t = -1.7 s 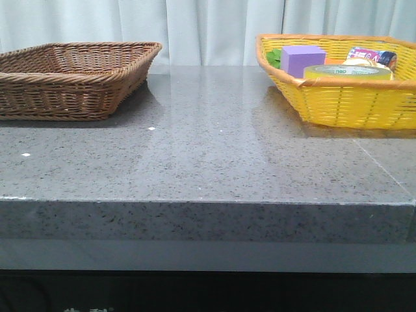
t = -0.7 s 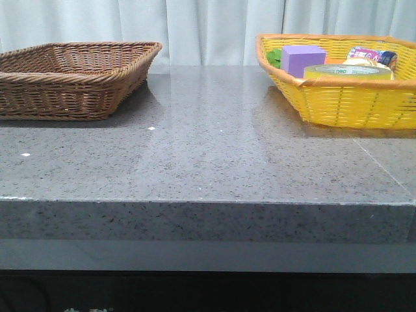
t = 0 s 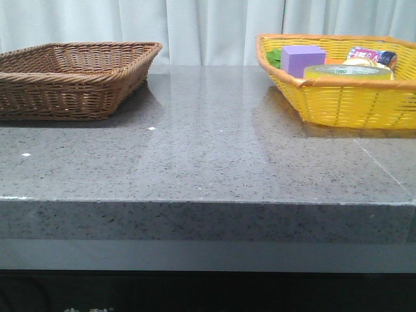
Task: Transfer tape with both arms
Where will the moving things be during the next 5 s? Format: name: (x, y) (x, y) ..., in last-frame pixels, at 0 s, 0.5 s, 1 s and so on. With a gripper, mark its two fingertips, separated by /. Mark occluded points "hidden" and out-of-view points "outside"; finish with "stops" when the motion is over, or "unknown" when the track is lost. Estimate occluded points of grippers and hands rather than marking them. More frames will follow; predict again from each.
yellow tape roll: (348, 88) (348, 88) (348, 88) (348, 88) (348, 88) (348, 88) (346, 74) (308, 48) (225, 35) (186, 67) (190, 112)
robot's right gripper: outside outside outside outside (398, 13)/outside (359, 65)/(390, 68) (363, 83)/(378, 84) (358, 15)/(372, 16) outside (201, 68)/(213, 65) (203, 97)/(222, 89)

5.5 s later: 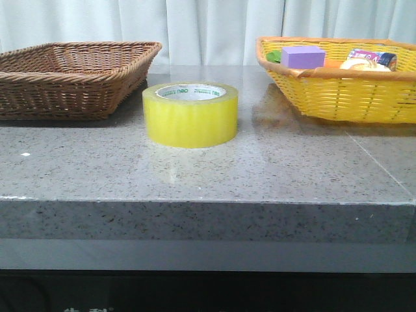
yellow tape roll: (190, 114) (190, 114) (190, 114) (190, 114) (190, 114) (190, 114) (190, 114) (195, 97) (180, 42) (106, 4) (50, 31)
robot's left gripper: outside outside outside outside outside/(169, 8) (192, 73)/(216, 87) (195, 118)/(217, 134) (206, 112)/(213, 117) (212, 32)/(221, 35) outside (67, 48)/(78, 49)

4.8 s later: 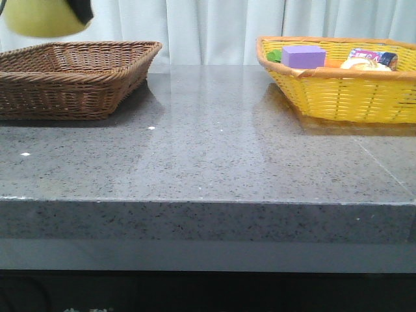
yellow tape roll: (47, 10) (53, 57) (56, 76) stops
robot's left gripper: (69, 10)/(80, 12) (76, 71)/(88, 73) (71, 32)/(93, 33) outside outside outside outside stops

